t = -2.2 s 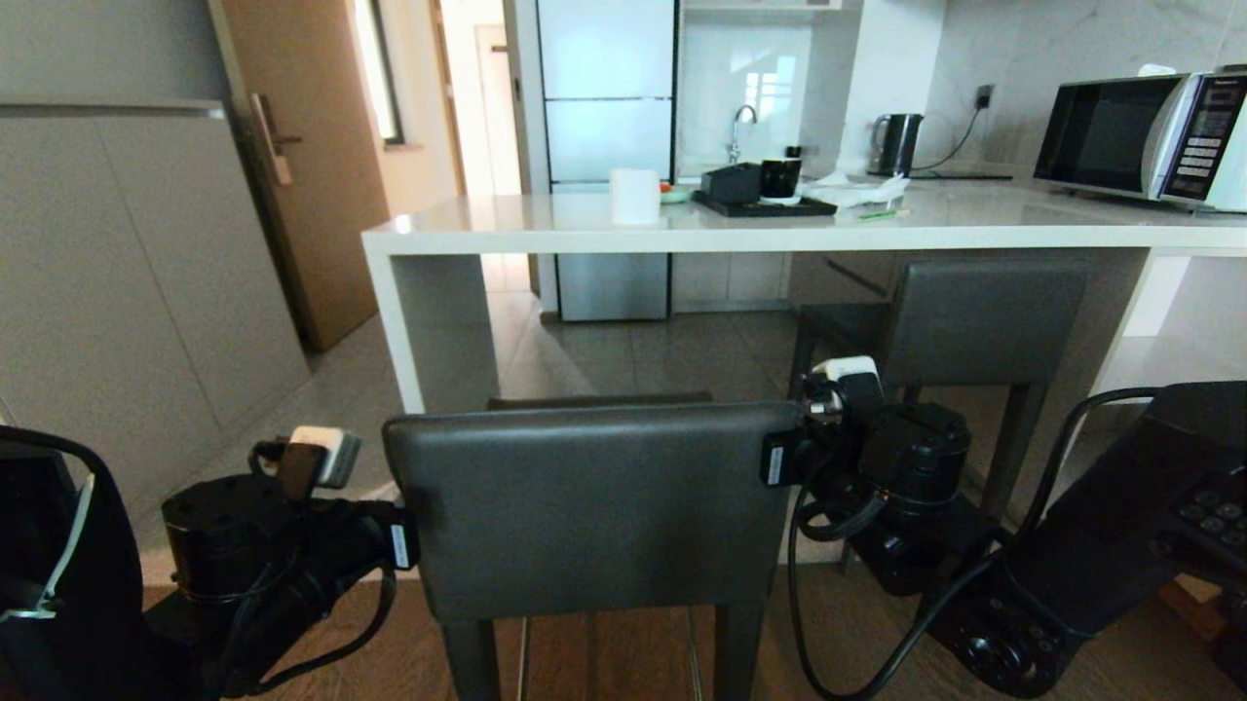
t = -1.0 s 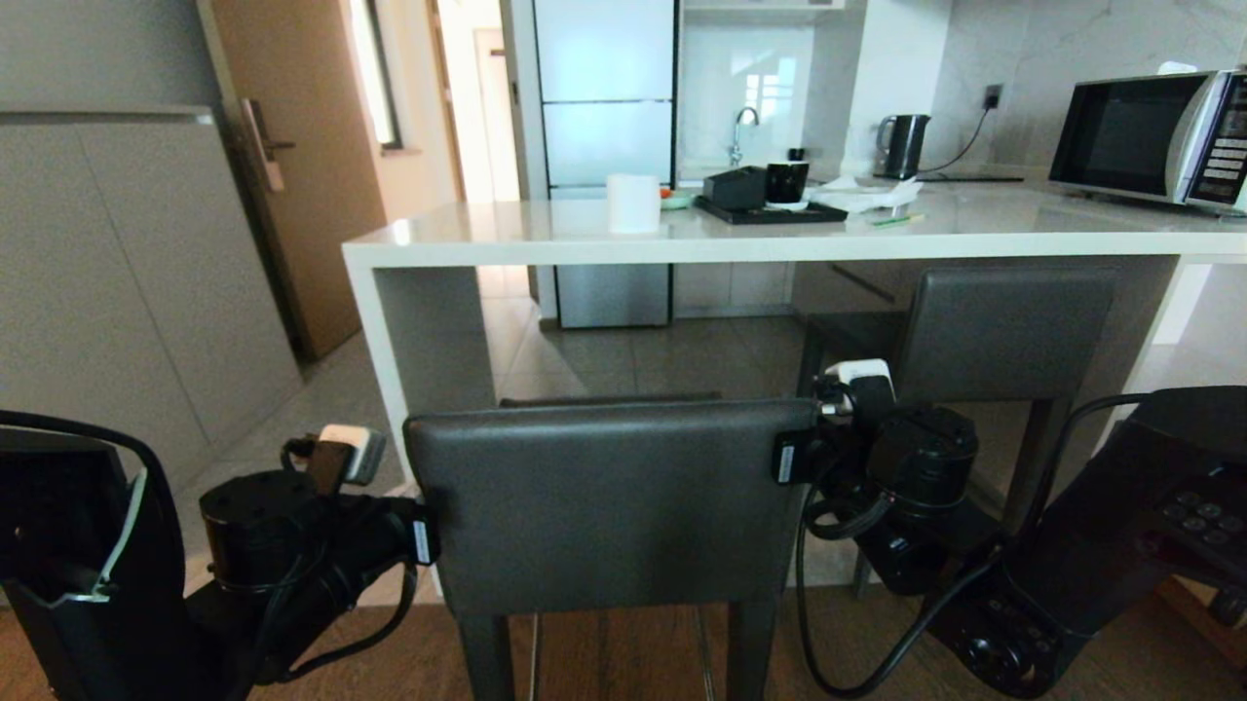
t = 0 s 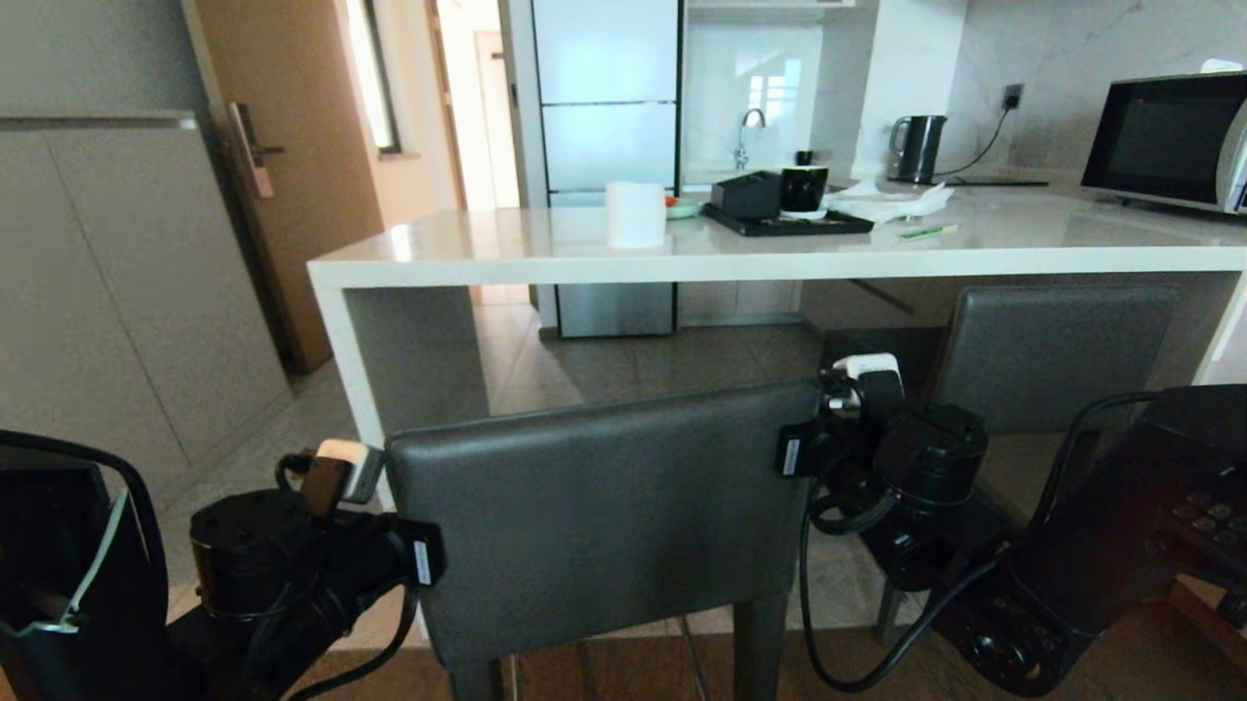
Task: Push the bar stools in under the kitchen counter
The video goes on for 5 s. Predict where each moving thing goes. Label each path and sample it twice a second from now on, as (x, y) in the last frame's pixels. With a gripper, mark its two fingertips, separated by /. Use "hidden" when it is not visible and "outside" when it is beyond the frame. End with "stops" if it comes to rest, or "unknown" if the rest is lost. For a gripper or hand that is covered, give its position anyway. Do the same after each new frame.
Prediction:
dark gray leather bar stool: (606, 543) (623, 524) (639, 506) (652, 491) (642, 491) (621, 490) (614, 487) stops
robot's left gripper: (460, 510)/(463, 511) (476, 479)/(478, 480) (479, 492)/(482, 493) (442, 502)/(444, 502) (414, 496)/(417, 497) (401, 503)/(404, 504) (406, 485)/(409, 485) (431, 454)/(433, 454) (441, 496)/(445, 496) (462, 459)/(465, 459) (468, 463)/(471, 463)
robot's right gripper: (754, 422)/(757, 421) (760, 440)/(763, 439) (760, 444)/(763, 443) (761, 453)/(763, 453) (688, 455)/(690, 454) (612, 440)/(615, 439) (639, 443)/(642, 442) (800, 378)/(803, 377) (849, 355)/(852, 355) (829, 348)/(831, 348) (755, 355)/(757, 354)

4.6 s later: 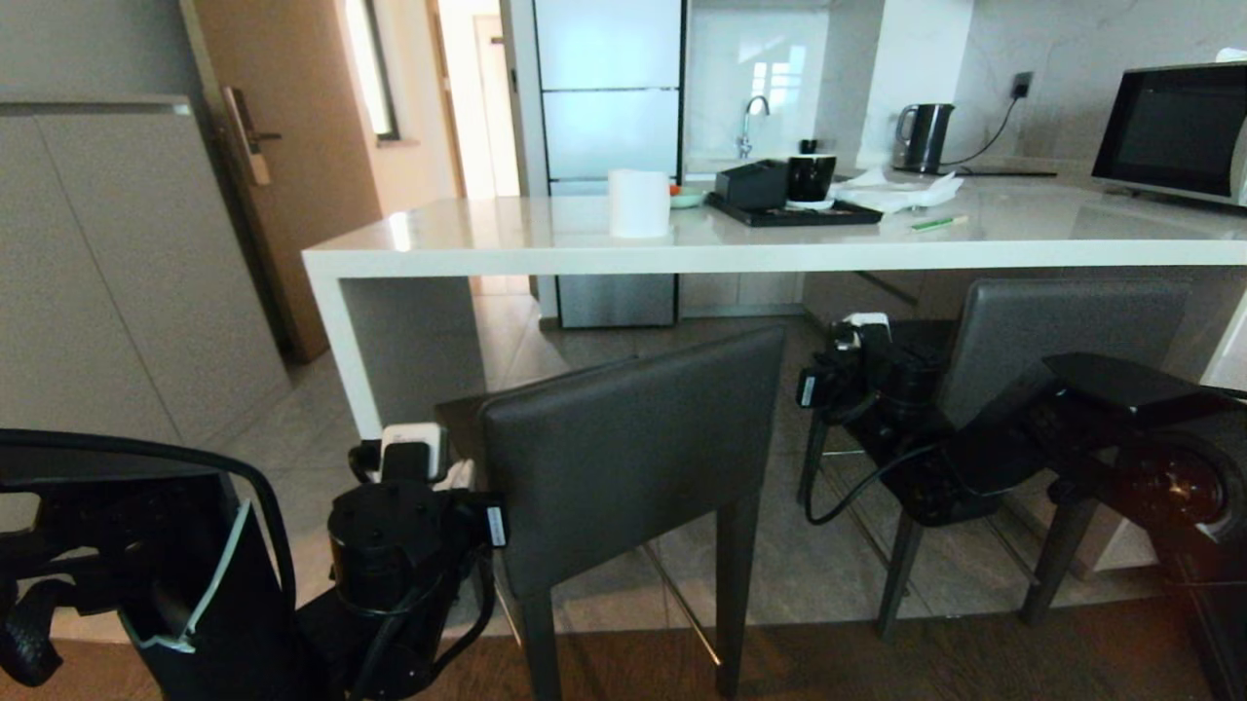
dark gray leather bar stool: (614, 487) (604, 485) (597, 482) (590, 479) stops
robot's left gripper: (463, 457)/(466, 457) (469, 463)/(472, 463) (467, 443)/(469, 443) (446, 445)/(449, 445) (433, 449)/(435, 449) (420, 451)/(423, 450) (426, 450)/(429, 450) (436, 450)/(439, 449) (436, 426)/(439, 426) (446, 422)/(448, 421) (464, 415)/(466, 415)
robot's right gripper: (815, 345)/(818, 345) (748, 356)/(750, 356) (754, 373)/(757, 373) (703, 394)/(705, 393) (794, 373)/(797, 373) (797, 350)/(799, 350) (744, 352)/(746, 352) (725, 353)/(727, 353) (698, 353)/(700, 352) (694, 359)/(696, 358) (702, 365)/(704, 365)

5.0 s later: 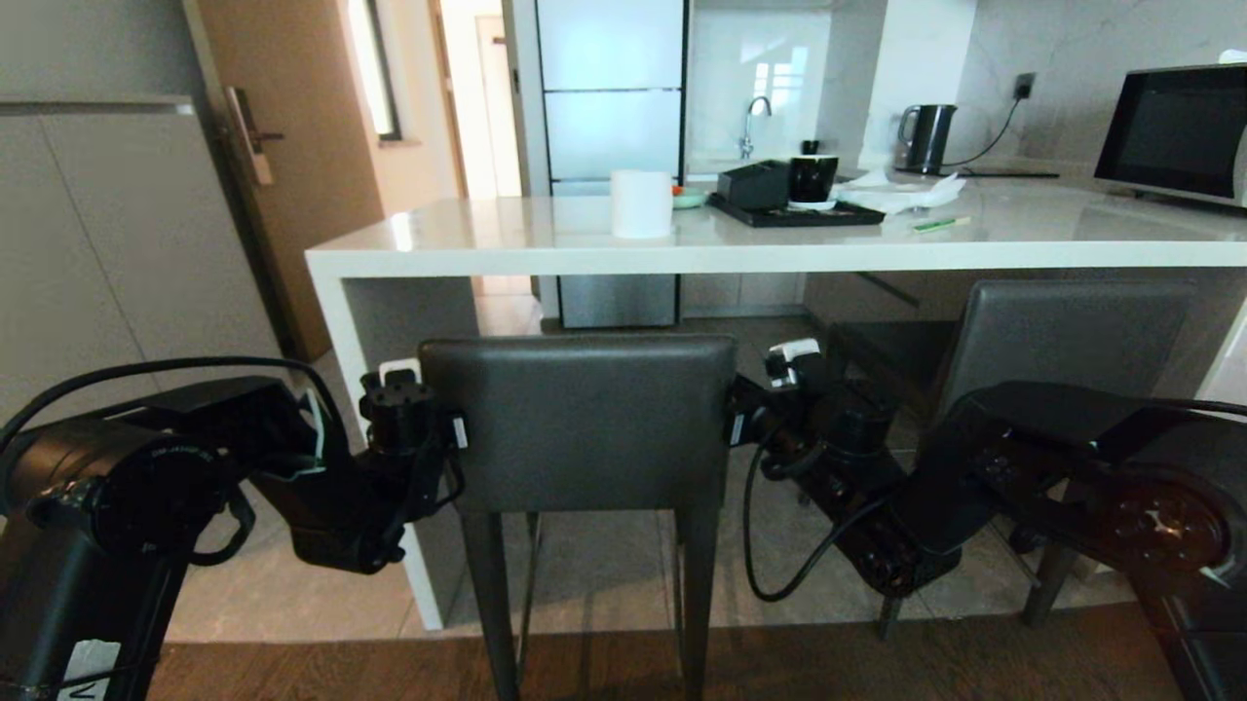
robot's left gripper: (464, 415)/(466, 415) (460, 421)/(462, 421) (459, 420)/(461, 420) (457, 418)/(460, 418) (457, 419)/(460, 419) (459, 429)/(462, 429) (447, 451)/(450, 451) (406, 437)/(409, 437) (350, 468)/(353, 468) (272, 429)/(276, 430) (38, 457)/(43, 457)
robot's right gripper: (702, 365)/(704, 365) (699, 380)/(701, 379) (697, 384)/(699, 384) (679, 390)/(681, 389) (683, 390)/(686, 390) (692, 392)/(694, 391) (717, 393)/(720, 392) (763, 376)/(765, 376) (840, 398)/(843, 397) (997, 415)/(1001, 415) outside

